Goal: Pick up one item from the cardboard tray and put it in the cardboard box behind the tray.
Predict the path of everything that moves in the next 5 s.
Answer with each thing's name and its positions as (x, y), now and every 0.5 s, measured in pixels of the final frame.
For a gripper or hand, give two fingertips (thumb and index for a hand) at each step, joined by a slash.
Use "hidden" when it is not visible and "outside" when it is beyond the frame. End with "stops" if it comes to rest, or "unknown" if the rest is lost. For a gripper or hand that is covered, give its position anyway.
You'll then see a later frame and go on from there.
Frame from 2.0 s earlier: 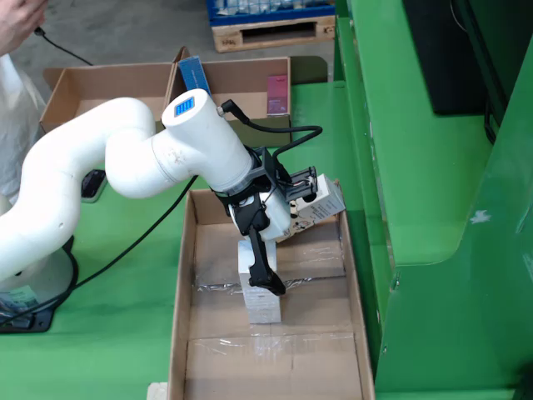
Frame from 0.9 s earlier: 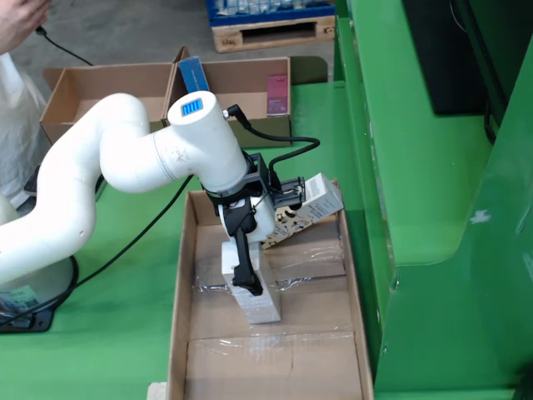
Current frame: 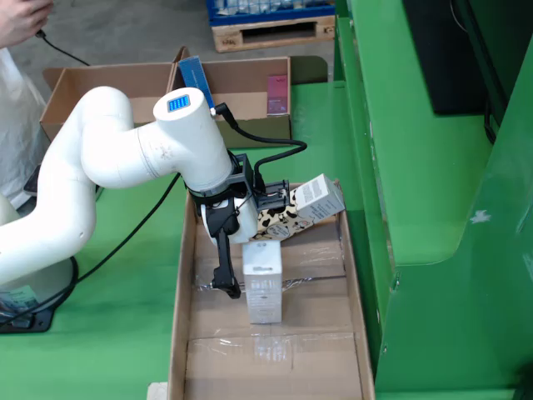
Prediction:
human hand: (50, 3)/(47, 18) (50, 3)/(46, 18) (51, 0)/(52, 15) (62, 0)/(60, 18) (72, 1)/(71, 21) (73, 0)/(69, 21) (73, 1)/(71, 15) (72, 4)/(77, 8) (70, 7)/(84, 1) (67, 6)/(84, 0) (66, 5)/(82, 0)
robot's right gripper: (241, 222)/(237, 288) (241, 222)/(236, 289) (241, 222)/(236, 289) (241, 222)/(236, 289) (248, 217)/(243, 286) (264, 209)/(260, 279) (276, 218)/(273, 287) (278, 221)/(275, 289) (278, 221)/(275, 289) (278, 221)/(275, 289) (282, 235)/(281, 284)

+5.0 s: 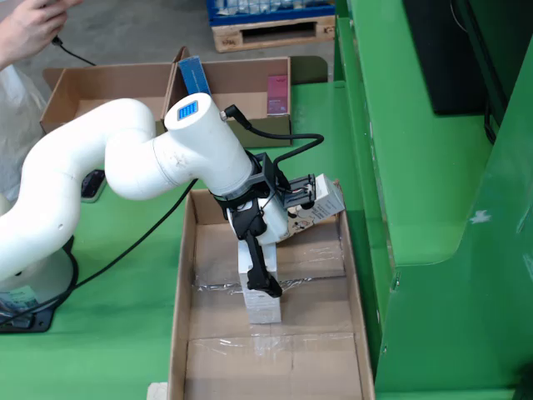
tall white carton: (260, 281) (261, 277) (261, 277) (256, 271) (242, 256) (229, 241) (226, 219) (241, 186) (249, 156) (236, 140) (224, 127)
human hand: (66, 5)/(82, 0) (67, 5)/(83, 0) (63, 2)/(70, 4) (58, 1)/(59, 10) outside outside outside outside outside outside outside
robot's right gripper: (282, 235)/(281, 284) (284, 250)/(284, 277) (285, 250)/(284, 277) (285, 250)/(284, 277) (279, 240)/(279, 267) (251, 213)/(250, 241) (245, 179)/(246, 208) (257, 144)/(260, 172) (256, 118)/(263, 143) (241, 99)/(254, 118) (223, 88)/(239, 104)

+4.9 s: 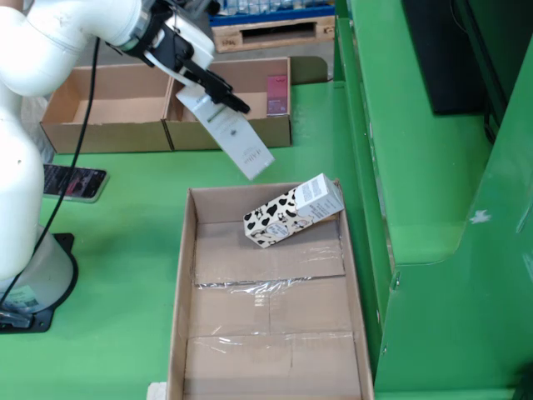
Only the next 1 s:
tall white carton: (226, 131) (216, 113) (206, 96)
robot's right gripper: (228, 91)/(244, 107) (209, 73)/(227, 85) (201, 57)/(222, 67)

